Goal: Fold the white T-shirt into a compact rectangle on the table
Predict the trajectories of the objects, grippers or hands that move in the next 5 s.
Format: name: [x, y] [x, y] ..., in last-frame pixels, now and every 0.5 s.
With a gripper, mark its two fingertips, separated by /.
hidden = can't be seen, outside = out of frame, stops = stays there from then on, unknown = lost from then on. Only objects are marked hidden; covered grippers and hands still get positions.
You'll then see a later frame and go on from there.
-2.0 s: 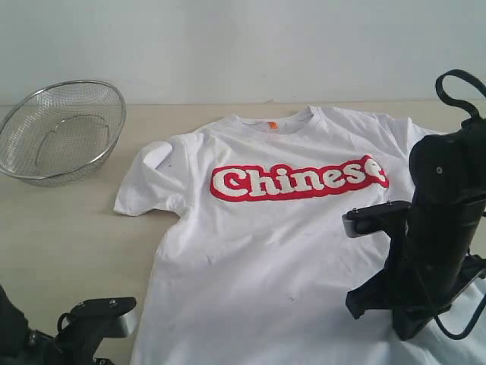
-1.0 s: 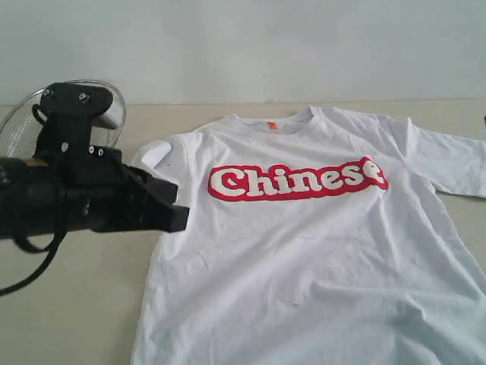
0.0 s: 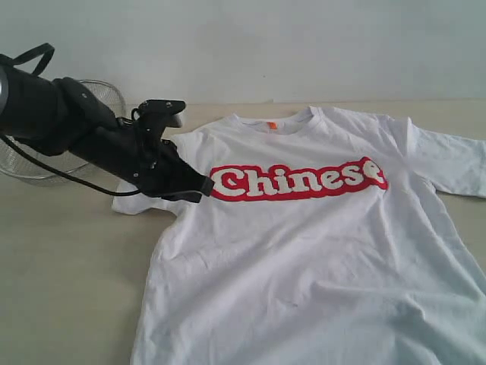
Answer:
wire mesh basket: [62, 133] [62, 133] [62, 133] [62, 133] [62, 133] [62, 133] [62, 133] [62, 133] [62, 133] [53, 131] [44, 130]
robot's left gripper: [200, 197]/[202, 197] [201, 199]/[203, 200] [202, 199]/[204, 200] [202, 199]/[204, 200] [202, 199]/[204, 200] [202, 199]/[204, 200] [202, 199]/[204, 200] [184, 175]/[185, 176] [132, 175]/[135, 175] [92, 174]/[94, 175] [92, 173]/[94, 173]
robot's right gripper: outside [481, 163]/outside [469, 159]/[484, 166] [459, 160]/[459, 160] [414, 103]/[415, 103] [363, 127]/[363, 127] [329, 143]/[358, 142] [326, 147]/[326, 147] [279, 167]/[279, 167] stops

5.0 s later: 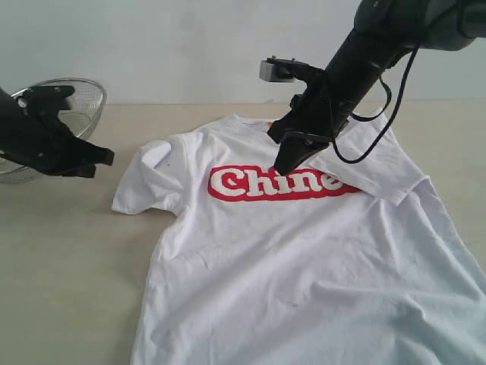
robot's left gripper: [92, 173]/[94, 173] [107, 185]/[122, 186] [106, 196]/[138, 194] [131, 195]/[147, 193] [137, 154]/[139, 154] [208, 170]/[211, 171] [221, 219]/[223, 220] [228, 206]/[240, 215] [236, 169]/[256, 182] [170, 163]/[172, 165] [196, 111]/[198, 112]
robot's right gripper: [277, 169]/[278, 169] [280, 171]/[280, 171] [280, 171]/[280, 171] [280, 171]/[280, 171] [281, 172]/[281, 172] [281, 171]/[281, 171] [279, 164]/[279, 164] [275, 153]/[280, 151] [268, 120]/[285, 114] [248, 157]/[248, 157] [222, 185]/[222, 185]

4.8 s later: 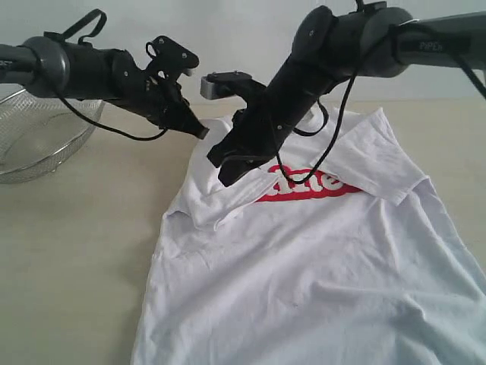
robot's left gripper: [189, 117]/[191, 118] [198, 111]/[200, 112] [202, 139]/[203, 140] [198, 114]/[200, 114] [206, 130]/[208, 130] [203, 130]/[204, 130] [190, 109]/[192, 110] [223, 158]/[225, 158] [202, 156]/[204, 156] stops
robot's right gripper: [221, 179]/[221, 179] [223, 192]/[224, 192] [230, 205]/[230, 205] [231, 206]/[231, 206] [231, 207]/[232, 207] [240, 215]/[240, 215] [238, 148]/[238, 148] [249, 173]/[250, 173] [251, 180]/[251, 180] [243, 171]/[244, 171] [248, 175]/[249, 175]

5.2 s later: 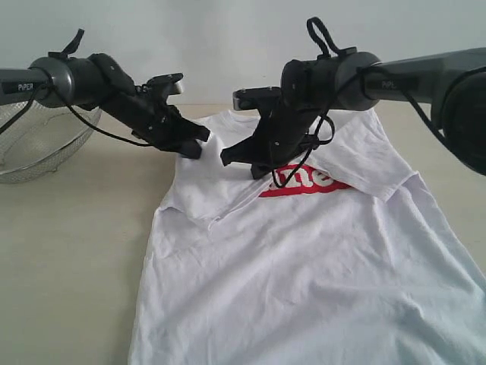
robot's left gripper: [197, 156]/[198, 156] [192, 155]/[194, 155] [183, 123]/[185, 124] [164, 94]/[165, 94] [77, 230]/[80, 229] [115, 311]/[118, 311] [149, 336]/[152, 337] [151, 328]/[154, 329] [151, 328]/[154, 329] [151, 328]/[153, 329] [152, 323]/[155, 324]
robot's right gripper: [261, 178]/[261, 178] [282, 151]/[282, 151] [406, 74]/[407, 74] outside outside outside outside outside outside outside [453, 315]/[453, 315]

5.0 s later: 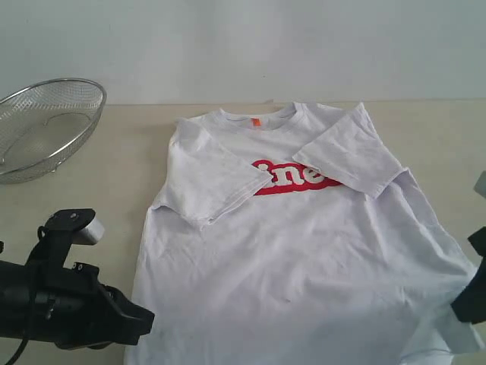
white T-shirt: [289, 248] [286, 244] [286, 244] [286, 244] [286, 244] [286, 244] [283, 238] [277, 227] [292, 172] [283, 179] [283, 179]
robot's left gripper: [152, 323]/[155, 324] [153, 319]/[156, 320] [171, 266]/[174, 267] [170, 266]/[173, 267] [170, 266]/[173, 267] [170, 266]/[173, 267] [170, 266]/[173, 267] [170, 266]/[173, 267] [169, 266]/[172, 266] [155, 263]/[158, 263] [145, 259]/[148, 260]
robot's right gripper: [453, 315]/[453, 315] [436, 243]/[436, 243] [434, 174]/[434, 174] [428, 225]/[448, 229] [399, 283]/[425, 274] [393, 276]/[409, 273] [381, 255]/[381, 255] [365, 192]/[365, 192] [374, 64]/[374, 64] [356, 126]/[356, 126] [355, 114]/[384, 114]

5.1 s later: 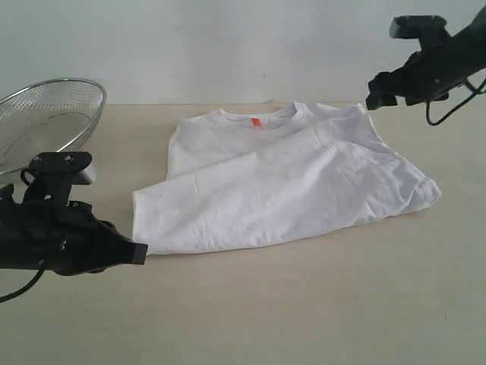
robot's left gripper: [133, 250]/[135, 251] [131, 180]/[133, 181] [116, 190]/[118, 189] [129, 211]/[131, 210] [118, 208]/[140, 190] [133, 206]/[150, 178] [157, 198]/[172, 171] [167, 203]/[178, 184] [155, 213]/[171, 184] [175, 146]/[176, 144] [215, 291]/[217, 290]
robot's right gripper: [367, 105]/[401, 104] [370, 110]/[404, 109] [371, 125]/[397, 124] [369, 130]/[395, 130] [369, 131]/[395, 130] [369, 130]/[395, 129] [369, 130]/[395, 129] [369, 129]/[395, 128] [369, 129]/[395, 128] [369, 127]/[395, 126] [389, 80]/[417, 76]

